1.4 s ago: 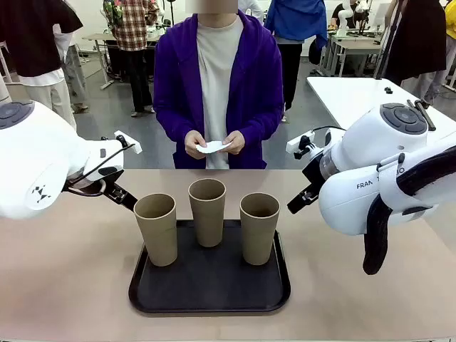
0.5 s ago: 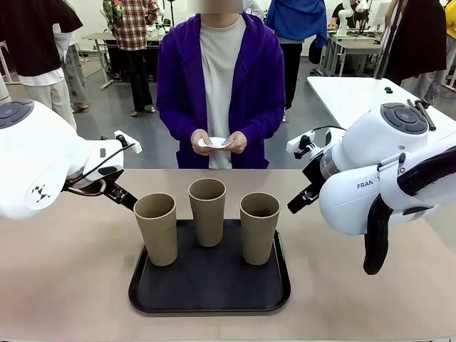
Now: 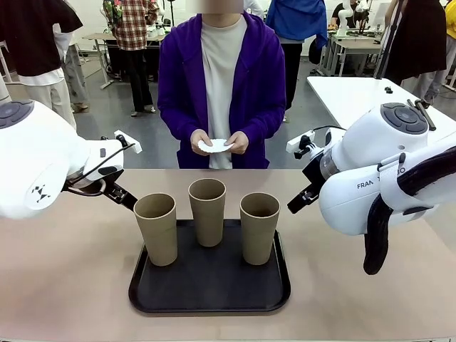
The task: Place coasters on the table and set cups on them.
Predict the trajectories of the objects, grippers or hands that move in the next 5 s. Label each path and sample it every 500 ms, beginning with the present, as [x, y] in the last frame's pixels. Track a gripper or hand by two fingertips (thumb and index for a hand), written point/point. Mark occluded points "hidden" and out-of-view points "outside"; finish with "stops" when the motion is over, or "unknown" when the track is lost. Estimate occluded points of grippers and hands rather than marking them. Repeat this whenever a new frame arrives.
white scalloped paper coaster: [214, 146] [213, 146] [213, 145] [213, 145] [212, 146] [212, 146] [212, 145] [209, 145] [196, 149] [152, 170] [109, 190]
hand on the left: [211, 145]/[209, 150] [211, 144]/[209, 150] [210, 144]/[208, 150] [210, 144]/[208, 150] [209, 144]/[207, 151] [209, 144]/[207, 151] [208, 144]/[207, 150] [201, 143]/[202, 149] [183, 145]/[188, 150] [146, 162]/[143, 164] [108, 178]/[99, 178]
robot's left gripper: [138, 210]/[115, 195] [132, 201]/[109, 185] [89, 211]/[67, 190] [91, 211]/[68, 190] [59, 171]/[57, 176] outside/[10, 181] outside outside stops
robot's right gripper: [315, 193]/[291, 209] [329, 185]/[303, 201] [375, 192]/[343, 209] [375, 193]/[342, 209] [395, 208]/[384, 194] [419, 223]/[430, 184] [455, 215]/outside stops

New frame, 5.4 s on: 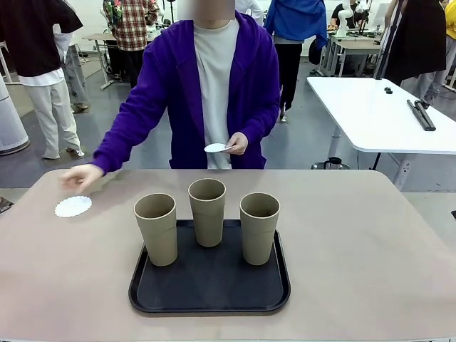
white scalloped paper coaster: [217, 148] [208, 149] [201, 149] [203, 150] [210, 149] stops
white scalloped paper coaster: [218, 148] [209, 149] [201, 149] [203, 150] [210, 149] stops
hand on the left: [78, 192]/[63, 189] [144, 167]/[136, 169] [196, 147]/[194, 153] [198, 148]/[196, 153] [204, 148]/[203, 153] [207, 147]/[206, 153] [207, 146]/[207, 152] [206, 146]/[207, 152] stops
hand on the right: [227, 146]/[224, 151] [217, 146]/[215, 152] [208, 147]/[207, 153] [210, 147]/[210, 153] [219, 146]/[219, 152] [228, 148]/[226, 153] [228, 147]/[225, 152] stops
robot's left gripper: outside outside outside [23, 162]/[26, 158] [50, 183]/[58, 174] [60, 183]/[69, 175] [79, 179]/[93, 163] [94, 195]/[113, 174] [95, 217]/[115, 195] [113, 236]/[128, 214] [116, 240]/[132, 219]

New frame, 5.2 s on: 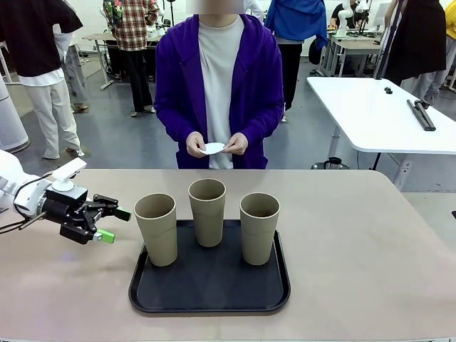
tall beige cup: [157, 229] [157, 229] [157, 229] [158, 228] [158, 228] [158, 227] [154, 207] [149, 182] [144, 157] [131, 148] [66, 131]
robot's left gripper: [116, 240]/[131, 218] [119, 241]/[137, 218] [132, 240]/[147, 218] [139, 246]/[155, 224] [149, 252]/[166, 230] [163, 254]/[177, 236] [164, 251]/[178, 232] [155, 209]/[168, 190] [150, 181]/[161, 164] [144, 178]/[155, 162] [77, 151]/[80, 139]

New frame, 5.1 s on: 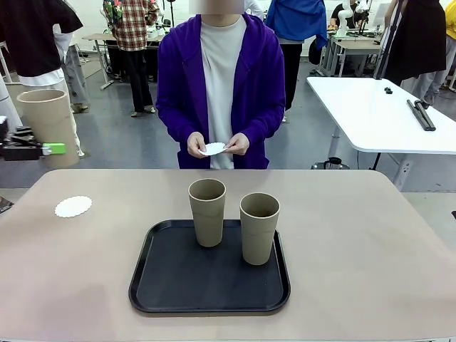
tall beige cup: [50, 128] [35, 133] [35, 133] [38, 144] [44, 161] [48, 172] [49, 174] [56, 180] [57, 182] [59, 183] [61, 185]
robot's left gripper: [65, 149]/[67, 137] [51, 152]/[52, 141] [51, 153]/[52, 141] [58, 166]/[61, 155] [62, 186]/[64, 172] [62, 190]/[63, 176] [62, 192]/[64, 178] [69, 199]/[72, 185] [70, 201]/[73, 187] stops

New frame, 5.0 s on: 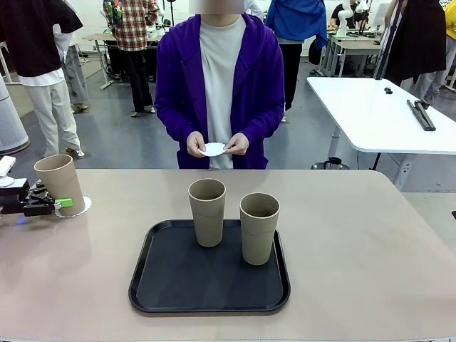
robot's left gripper: [72, 203]/[76, 188] [70, 206]/[75, 190] [66, 212]/[72, 195] [41, 214]/[48, 195] [22, 202]/[29, 183] [9, 195]/[13, 175] [19, 195]/[22, 174] [16, 196]/[19, 175] [14, 192]/[8, 174] outside [3, 195]/outside

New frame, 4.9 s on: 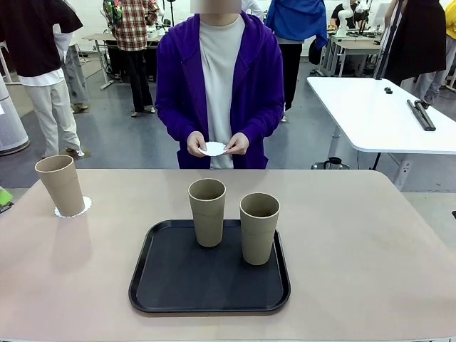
white scalloped paper coaster: [213, 149] [213, 150] [214, 150] [215, 150] [219, 147] [241, 145] [337, 190] [362, 206] stops
white scalloped paper coaster: [213, 149] [213, 150] [214, 150] [215, 150] [217, 147] [219, 143] [219, 142] [219, 143] [219, 144] [214, 148] [200, 149]
hand on the left: [206, 150]/[205, 154] [206, 150]/[205, 154] [207, 150]/[206, 154] [208, 150]/[206, 154] [209, 149]/[210, 153] [208, 142]/[216, 148] [209, 141]/[216, 147] [209, 142]/[215, 147] [210, 143]/[215, 148] [205, 146]/[210, 151] [192, 148]/[196, 153]
hand on the right: [225, 148]/[224, 152] [225, 149]/[224, 153] [226, 150]/[225, 153] [227, 150]/[226, 154] [231, 146]/[229, 151] [254, 143]/[247, 149] [335, 181]/[339, 179] [353, 193]/[361, 191] [318, 179]/[325, 180] [220, 145]/[216, 152] [206, 148]/[202, 154]
robot's left gripper: [6, 202]/outside outside outside outside outside stops

